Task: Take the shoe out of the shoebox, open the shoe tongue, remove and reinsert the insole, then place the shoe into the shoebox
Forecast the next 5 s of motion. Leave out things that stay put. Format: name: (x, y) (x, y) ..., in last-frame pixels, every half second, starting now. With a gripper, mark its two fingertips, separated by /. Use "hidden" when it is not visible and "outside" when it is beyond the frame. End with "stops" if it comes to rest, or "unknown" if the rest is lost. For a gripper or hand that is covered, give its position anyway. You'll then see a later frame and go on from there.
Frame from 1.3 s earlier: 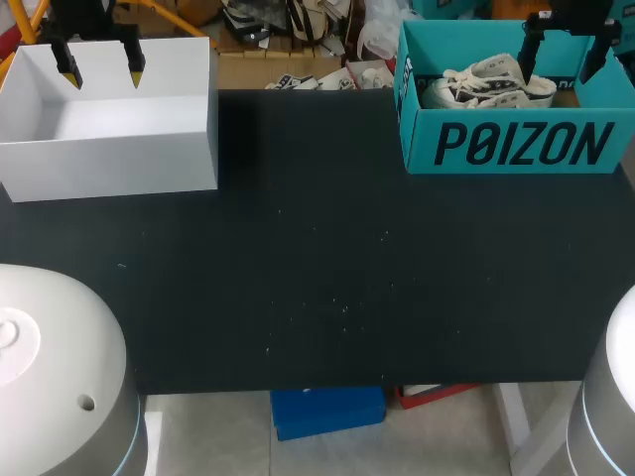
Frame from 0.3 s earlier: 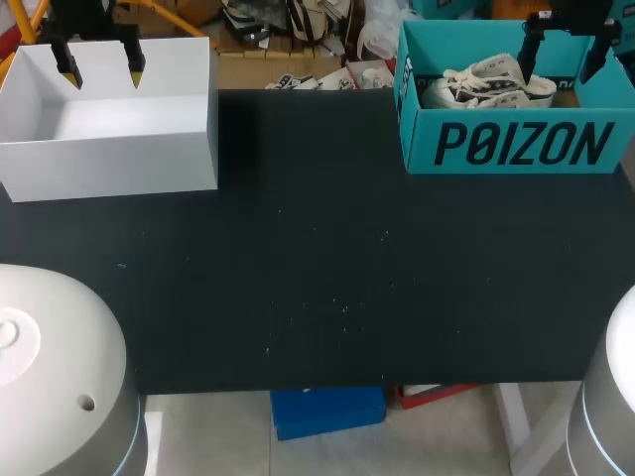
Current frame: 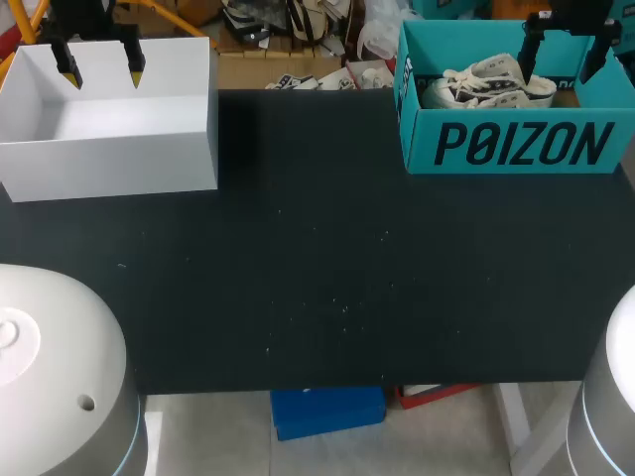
robot's right gripper: (527, 82)/(578, 82) (526, 82)/(574, 77) (534, 88)/(567, 68) (531, 81)/(557, 55) (550, 86)/(551, 52) (542, 81)/(542, 48) (515, 75)/(514, 62) (508, 88)/(505, 75) (501, 109)/(498, 97) (496, 126)/(493, 116) (493, 123)/(492, 122)

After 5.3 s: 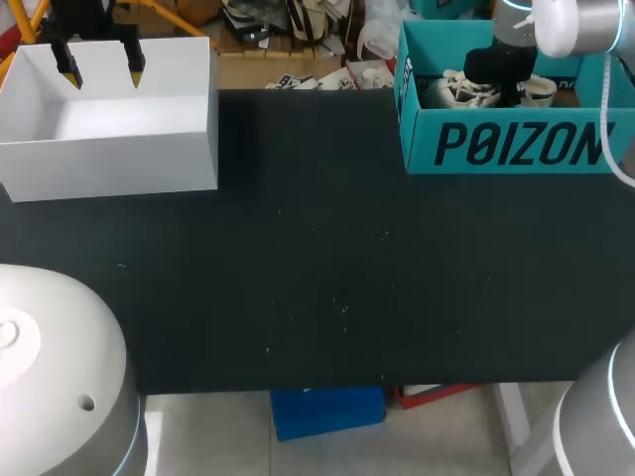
black and white canvas sneaker: (490, 115) (493, 97) (497, 79) (500, 61) (447, 111) (378, 176) (334, 214) (305, 244) (300, 252) stops
robot's right gripper: (496, 118)/(496, 117) (510, 88)/(510, 88) (516, 57)/(516, 56) (493, 49)/(493, 49) (441, 97)/(441, 96) (374, 160)/(374, 159) (329, 198)/(329, 197) (300, 227)/(299, 226) (297, 238)/(296, 233) (299, 237)/(295, 204) (307, 217)/(305, 179)

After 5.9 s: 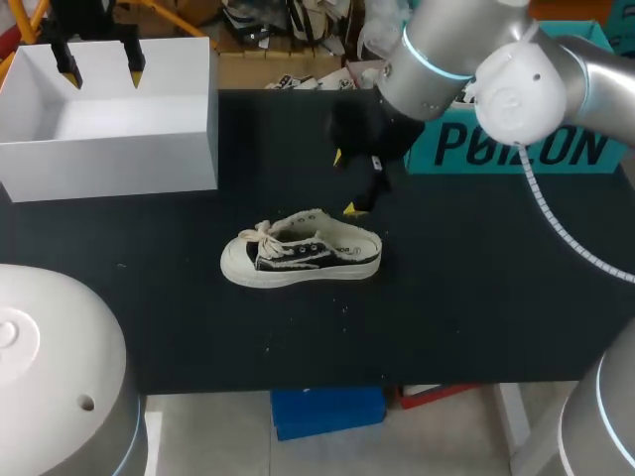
robot's left gripper: (81, 84)/(133, 84) (81, 84)/(133, 84) (81, 84)/(133, 84) (81, 84)/(133, 84) (81, 84)/(133, 84) (81, 84)/(133, 84) (81, 84)/(133, 84) (81, 84)/(133, 84) (81, 84)/(133, 84) (81, 84)/(133, 84) (98, 90)/(152, 91)
robot's right gripper: (347, 214)/(338, 172) (353, 212)/(348, 173) (363, 216)/(356, 176) (363, 216)/(356, 176) (367, 223)/(360, 183) (373, 243)/(366, 203) (368, 257)/(362, 219) (359, 270)/(354, 233) (352, 276)/(348, 239) stops

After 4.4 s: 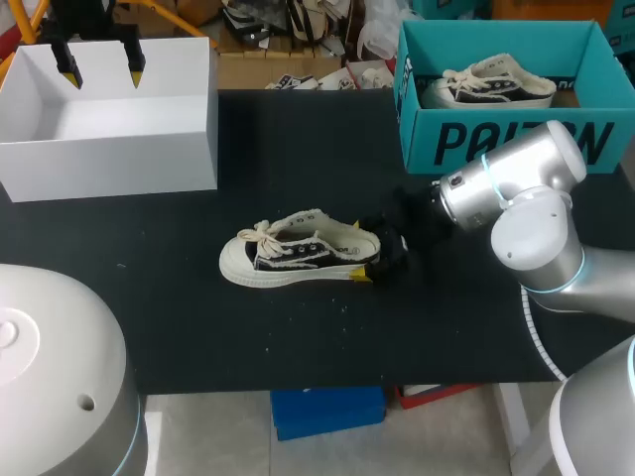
robot's left gripper: (81, 84)/(133, 84) (89, 89)/(142, 90) (130, 109)/(186, 110) (130, 112)/(186, 114) (177, 151)/(232, 160) (216, 176)/(269, 184) (218, 180)/(272, 188) (250, 206)/(302, 215) (273, 216)/(321, 230) (281, 226)/(327, 242) (280, 236)/(324, 253)

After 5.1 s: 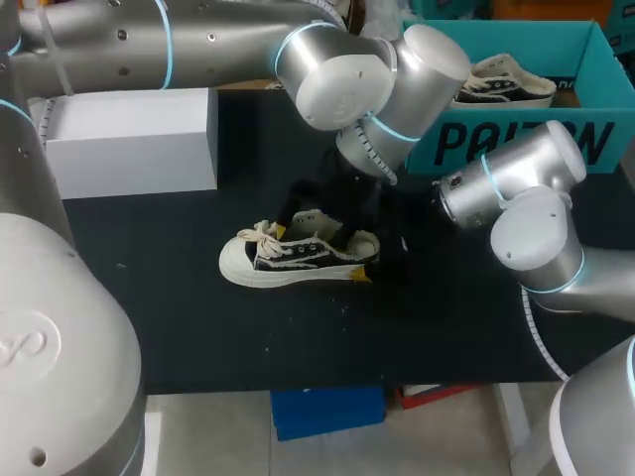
robot's left gripper: (278, 235)/(321, 253) (293, 243)/(303, 247) (299, 237)/(300, 237) (290, 224)/(291, 225) (272, 222)/(273, 222) (252, 228)/(254, 228) (238, 244)/(239, 244) (229, 255)/(231, 256) (209, 256)/(242, 260) (207, 234)/(259, 247) (244, 201)/(273, 217)

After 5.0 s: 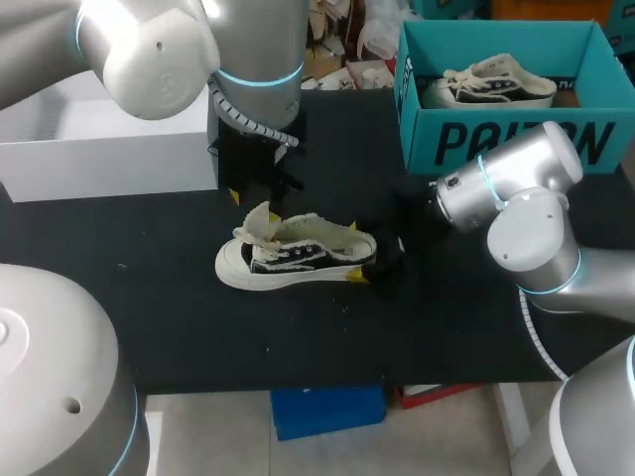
robot's left gripper: (244, 201)/(273, 217) (284, 215)/(285, 215) (286, 217)/(286, 217) (295, 207)/(295, 207) (293, 206)/(293, 206) (297, 217)/(297, 217) (298, 219)/(298, 219) (298, 220)/(298, 220) (303, 231)/(303, 231) (311, 250)/(311, 250) (320, 263)/(320, 263)

